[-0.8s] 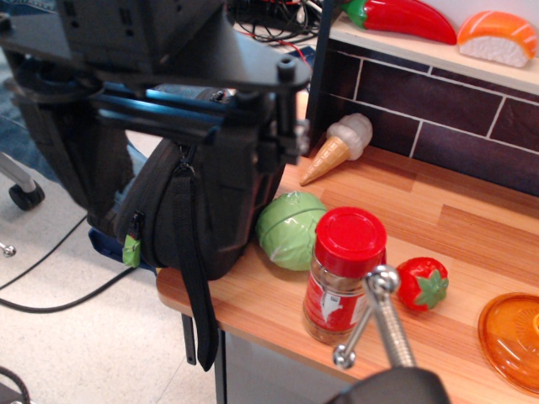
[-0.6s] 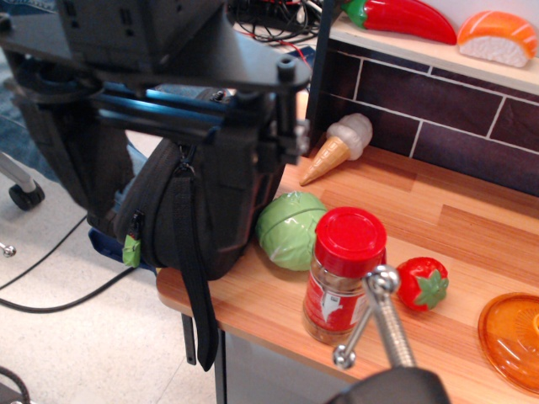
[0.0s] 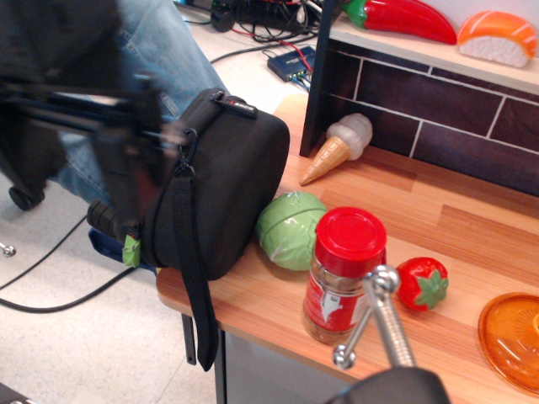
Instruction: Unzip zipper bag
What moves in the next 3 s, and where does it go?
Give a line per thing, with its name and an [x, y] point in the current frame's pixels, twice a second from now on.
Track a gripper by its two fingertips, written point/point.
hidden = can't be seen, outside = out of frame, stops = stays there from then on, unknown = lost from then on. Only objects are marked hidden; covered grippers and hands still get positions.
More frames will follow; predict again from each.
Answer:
black robot gripper: [30, 195]/[128, 226] [37, 209]/[116, 237] [59, 230]/[131, 257] [82, 242]/[144, 267] [105, 222]/[152, 241] [127, 202]/[159, 214] [150, 182]/[167, 187]

